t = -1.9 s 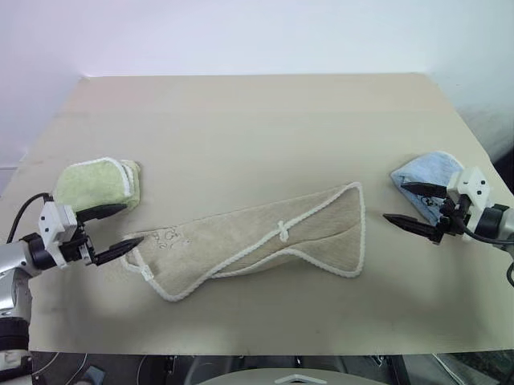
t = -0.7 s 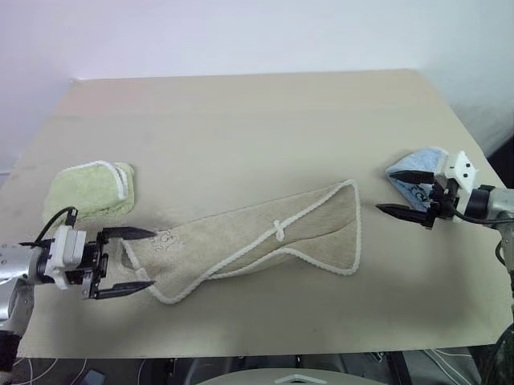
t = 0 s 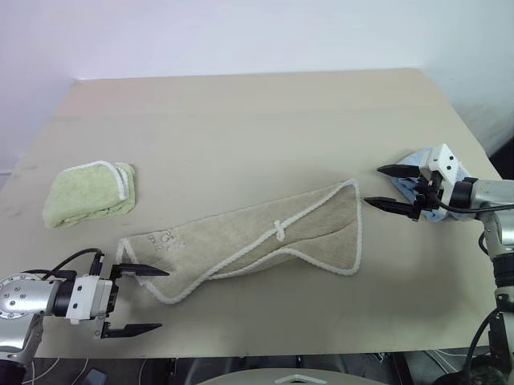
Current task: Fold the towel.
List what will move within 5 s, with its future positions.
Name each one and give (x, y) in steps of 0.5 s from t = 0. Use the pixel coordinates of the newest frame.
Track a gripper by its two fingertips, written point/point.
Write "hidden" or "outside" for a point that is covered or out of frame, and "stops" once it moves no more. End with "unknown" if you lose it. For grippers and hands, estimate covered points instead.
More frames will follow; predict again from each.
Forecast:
beige towel with white trim: (254, 240) (253, 239) (252, 239) (252, 238) (252, 238) (252, 238) (252, 238) (260, 233) (266, 219) (273, 177) (276, 141)
left gripper: (169, 274)/(162, 325) (172, 283)/(167, 314) (175, 293)/(172, 302) (174, 289)/(173, 294) (172, 285)/(172, 290) (169, 284)/(169, 290) (169, 283)/(169, 289) (167, 234)/(169, 239) (165, 187)/(169, 191) (168, 133)/(173, 136) (161, 89)/(166, 92)
right gripper: (377, 169)/(363, 199) (376, 169)/(362, 199) (375, 169)/(361, 198) (371, 165)/(357, 194) (356, 168)/(342, 194) (348, 170)/(335, 195) (344, 178)/(339, 184) (355, 176)/(350, 182) (369, 163)/(363, 169) (386, 126)/(381, 130) (401, 96)/(396, 100)

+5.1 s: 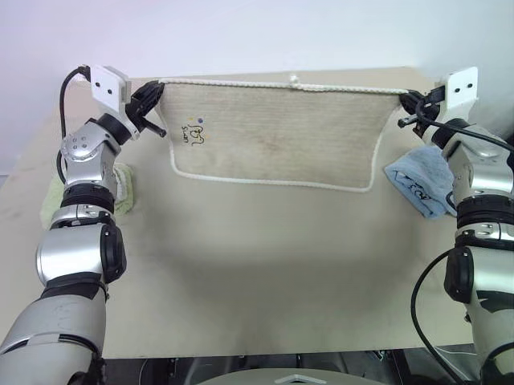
beige towel with white trim: (276, 134) (265, 156) (265, 182) (263, 215) (263, 224) (261, 223) (259, 213) stops
left gripper: (159, 81)/(165, 83) (154, 116)/(159, 118) (151, 170)/(157, 173) (137, 228)/(141, 233) (125, 243)/(130, 248) (120, 225)/(124, 229) (149, 188)/(153, 191) (156, 192)/(161, 196) (158, 186)/(165, 196) (163, 189)/(170, 209) (167, 191)/(174, 221)
right gripper: (404, 91)/(399, 95) (376, 143)/(370, 146) (379, 168)/(373, 176) (390, 221)/(384, 229) (414, 241)/(408, 251) (400, 221)/(394, 229) (376, 184)/(371, 189) (372, 182)/(366, 187) (367, 180)/(362, 188) (376, 189)/(375, 197) (386, 198)/(387, 206)

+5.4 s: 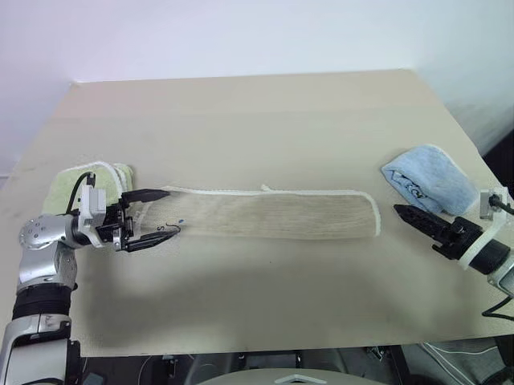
beige towel with white trim: (259, 214) (259, 214) (259, 214) (258, 214) (258, 213) (243, 212) (230, 212) stops
left gripper: (170, 193)/(178, 232) (172, 197)/(177, 238) (171, 198)/(177, 239) (170, 199)/(176, 240) (169, 200)/(176, 240) (169, 201)/(176, 240) (168, 202)/(176, 241) (169, 198)/(178, 237) (172, 194)/(180, 233) (199, 190)/(206, 217) (241, 198)/(244, 206)
right gripper: (394, 205)/(398, 213) (374, 218)/(379, 227) (361, 222)/(365, 231) (356, 219)/(359, 226) (353, 214)/(355, 220) (311, 213)/(313, 217) (273, 215)/(275, 218) (266, 216)/(276, 211) (271, 216)/(285, 203) (310, 204)/(319, 191) (301, 197)/(304, 192)

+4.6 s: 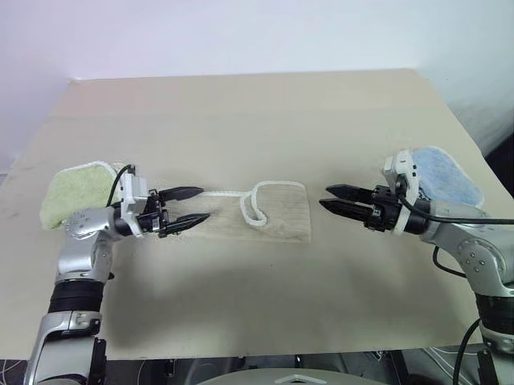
left gripper: (205, 189)/(211, 214) (251, 201)/(252, 204) (276, 204)/(278, 206) (253, 204)/(255, 206) (227, 198)/(229, 202) (192, 190)/(198, 199) (148, 218)/(162, 223) (152, 231)/(153, 236) (156, 226)/(154, 232) (153, 217)/(150, 224) (152, 220)/(151, 240)
right gripper: (318, 201)/(325, 188) (297, 197)/(299, 192) (275, 202)/(278, 199) (280, 207)/(282, 203) (287, 208)/(290, 204) (299, 209)/(301, 205) (302, 213)/(304, 209) (300, 215)/(301, 211) (296, 217)/(298, 212) (294, 219)/(295, 214) (290, 219)/(292, 214)

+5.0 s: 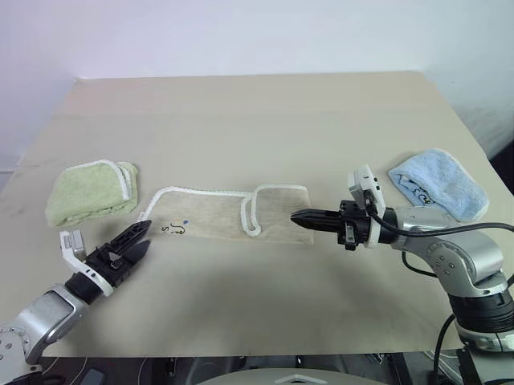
beige towel with white trim: (227, 214) (237, 213) (237, 213) (237, 213) (236, 213) (247, 211) (265, 206) (276, 207) (278, 209) stops
left gripper: (152, 220)/(151, 240) (158, 210)/(159, 232) (162, 198)/(162, 225) (168, 194)/(166, 217) (173, 203)/(172, 208) (190, 190)/(189, 196) (247, 177)/(244, 182) (281, 192)/(279, 196) (298, 200)/(296, 203) (302, 197)/(297, 198) (294, 182)/(282, 178)
right gripper: (290, 219)/(292, 214) (286, 220)/(288, 215) (283, 222)/(284, 217) (280, 221)/(282, 217) (279, 221)/(281, 217) (292, 221)/(293, 217) (314, 222)/(316, 217) (320, 223)/(321, 219) (323, 223)/(324, 220) (328, 223)/(330, 220) (337, 222)/(339, 218)

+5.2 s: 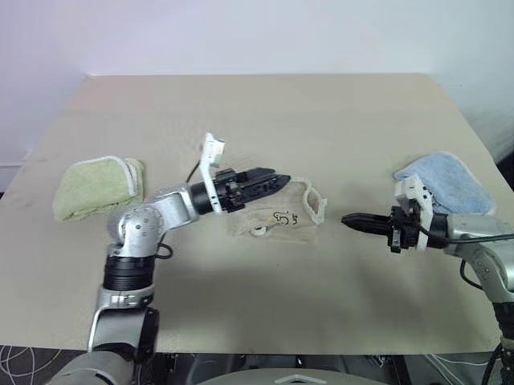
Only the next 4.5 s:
beige towel with white trim: (279, 211) (279, 211) (279, 211) (279, 212) (277, 212) (275, 212) (273, 212) (271, 211) stops
left gripper: (291, 176)/(275, 170) (244, 191)/(239, 185) (258, 181)/(255, 178) (270, 197)/(267, 194) (267, 202)/(264, 199) (260, 202)/(257, 199) (241, 201)/(239, 197) (212, 209)/(210, 205) (183, 217)/(181, 213) (186, 217)/(184, 214)
right gripper: (341, 221)/(342, 217) (334, 193)/(336, 189) (296, 175)/(297, 171) (284, 199)/(286, 195) (288, 206)/(293, 198) (295, 205)/(302, 193) (300, 205)/(311, 192) (297, 204)/(303, 197) (293, 203)/(296, 203) (279, 204)/(281, 204)

